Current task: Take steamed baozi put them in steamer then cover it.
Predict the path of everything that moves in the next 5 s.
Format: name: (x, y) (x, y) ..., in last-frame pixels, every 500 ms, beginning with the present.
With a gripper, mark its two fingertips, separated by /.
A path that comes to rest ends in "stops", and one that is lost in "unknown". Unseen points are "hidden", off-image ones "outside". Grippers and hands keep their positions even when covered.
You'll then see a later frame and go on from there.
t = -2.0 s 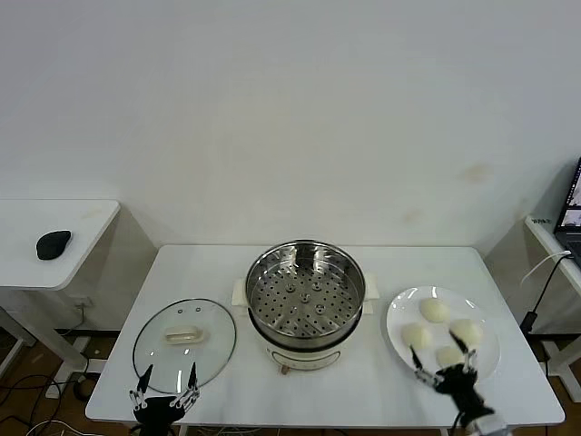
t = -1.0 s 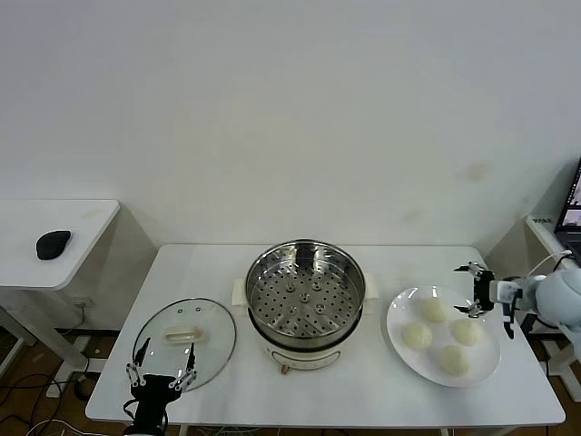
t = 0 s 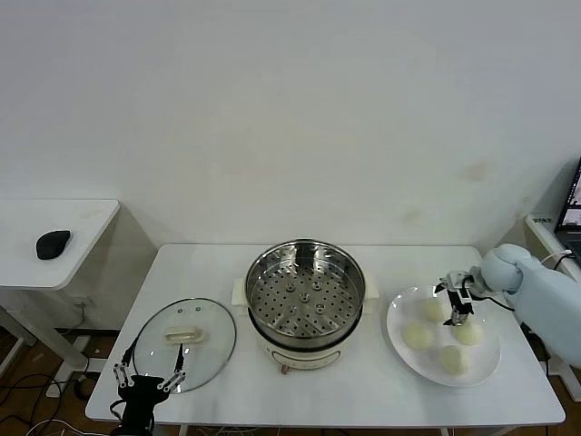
white baozi: (435, 310) (434, 309) (434, 307) (440, 295) (413, 250) (343, 241) (314, 256) (305, 268) stops
robot's left gripper: (138, 337)/(182, 343) (132, 339)/(177, 344) (132, 341)/(177, 346) (133, 338)/(178, 344) (129, 334)/(174, 340) (122, 329)/(168, 335) (121, 326)/(167, 331) (121, 325)/(167, 330) (120, 324)/(167, 329) (118, 320)/(164, 326) (115, 316)/(161, 322)
robot's right gripper: (437, 294)/(444, 324) (430, 297)/(436, 321) (432, 301)/(436, 318) (438, 291)/(442, 307) (410, 239)/(414, 256) (328, 232)/(337, 248) (300, 261)/(315, 272) (298, 269)/(315, 277) (292, 259)/(322, 272) (328, 235)/(351, 264) (402, 257)/(416, 292)

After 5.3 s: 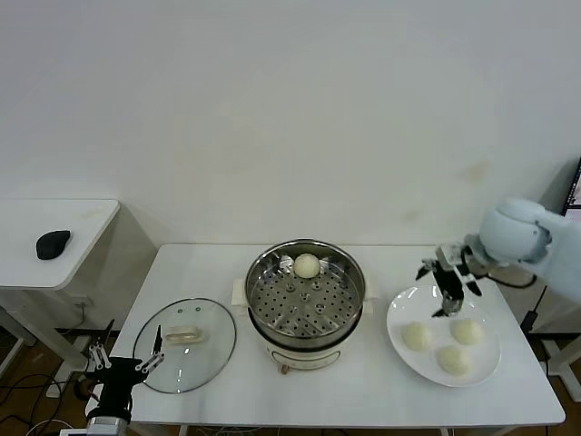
white baozi: (417, 336) (417, 336) (417, 336) (418, 335) (424, 315) (376, 258) (300, 258) (273, 282) (271, 292) stops
robot's right gripper: (421, 284)/(434, 320) (427, 309)/(440, 343) (422, 321)/(433, 354) (415, 326)/(423, 349) (423, 302)/(429, 324) (376, 239)/(381, 264) (299, 249)/(301, 273) (276, 272)/(276, 295) (279, 270)/(280, 303) (324, 253)/(331, 287) (403, 274)/(417, 309)

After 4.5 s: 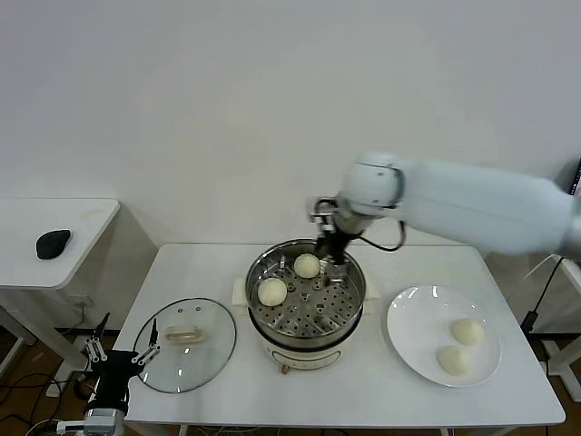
white baozi: (453, 360) (453, 360) (453, 360) (454, 360) (455, 361) (452, 340) (412, 327) (363, 315) (314, 304) (303, 309) (301, 319)
robot's right gripper: (324, 253)/(331, 287) (403, 274)/(417, 309) (454, 315)/(468, 351) (460, 342)/(475, 379) (454, 349)/(465, 380) (451, 335)/(459, 359) (424, 263)/(429, 288) (340, 244)/(351, 268) (297, 288)/(317, 307) (292, 313)/(316, 327) (290, 305)/(323, 323)

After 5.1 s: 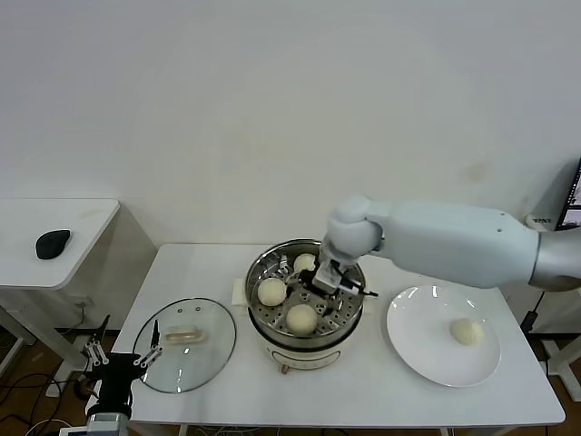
white baozi: (467, 332) (467, 332) (467, 332) (467, 332) (466, 330) (465, 329) (444, 297) (417, 258) (355, 257) (330, 278) (330, 290)
robot's left gripper: (109, 315)/(157, 318) (113, 311)/(159, 316) (119, 311)/(165, 317) (117, 313)/(163, 319) (115, 315)/(161, 320) (116, 314)/(162, 319) (117, 314)/(163, 319) (121, 311)/(166, 317) stops
robot's right gripper: (291, 297)/(324, 316) (346, 249)/(365, 281) (435, 268)/(447, 303) (471, 304)/(481, 338) (473, 315)/(482, 348) (464, 319)/(470, 344) (466, 306)/(472, 329) (424, 248)/(427, 272) (350, 242)/(352, 268) (329, 269)/(331, 294) (334, 279)/(335, 304)

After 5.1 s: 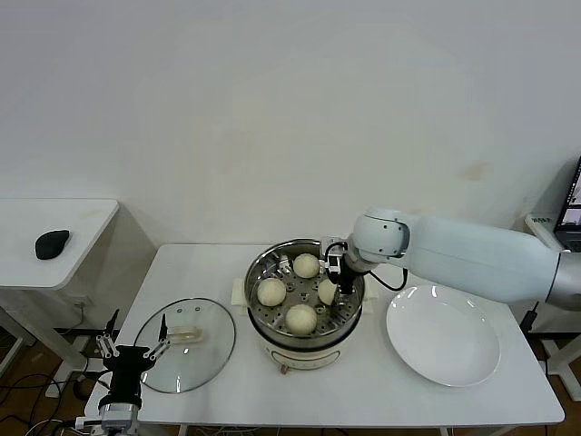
glass lid with cream handle: (184, 345) (184, 345) (184, 345) (184, 345) (184, 345) (184, 345) (184, 345) (184, 345) (182, 342) (167, 332) (155, 309)
robot's left gripper: (119, 309)/(164, 313) (115, 309)/(160, 313) (120, 308)/(166, 312) (118, 314)/(163, 318) (120, 328)/(156, 344) (155, 331)/(171, 352) (168, 313)/(177, 334) (177, 300)/(185, 321) (182, 305)/(186, 316) (170, 299)/(171, 301) (140, 268)/(142, 271)
robot's right gripper: (333, 278)/(334, 306) (331, 258)/(330, 292) (341, 236)/(327, 269) (380, 232)/(349, 256) (474, 281)/(433, 288) (533, 308)/(486, 305) (550, 321)/(501, 317) (545, 326)/(497, 321) (538, 326)/(491, 323) (530, 323)/(484, 322) (519, 322)/(473, 322)

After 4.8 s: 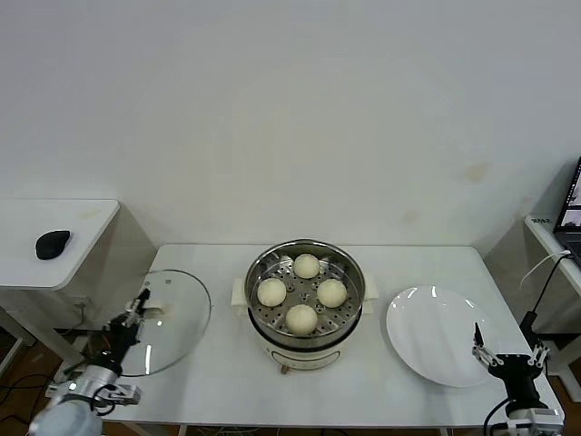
glass lid with cream handle: (152, 322) (160, 290) (229, 278) (256, 281) (283, 284) (305, 287) stops
robot's left gripper: (149, 286)/(150, 288) (159, 250)/(160, 252) (228, 238)/(229, 241) (275, 234)/(276, 236) (302, 240)/(302, 243) (309, 248)/(309, 251) (311, 251)/(311, 253) (310, 247)/(310, 258) (289, 250)/(296, 277) (220, 275)/(258, 298) (164, 339)/(208, 343)
robot's right gripper: (524, 322)/(478, 321) (507, 322)/(462, 323) (490, 323)/(447, 324) (479, 323)/(437, 325) (473, 324)/(432, 327) (468, 325)/(428, 327) (467, 326)/(427, 329) (465, 327)/(426, 330) (469, 329)/(429, 332) (465, 327)/(426, 332) (455, 343)/(417, 351)

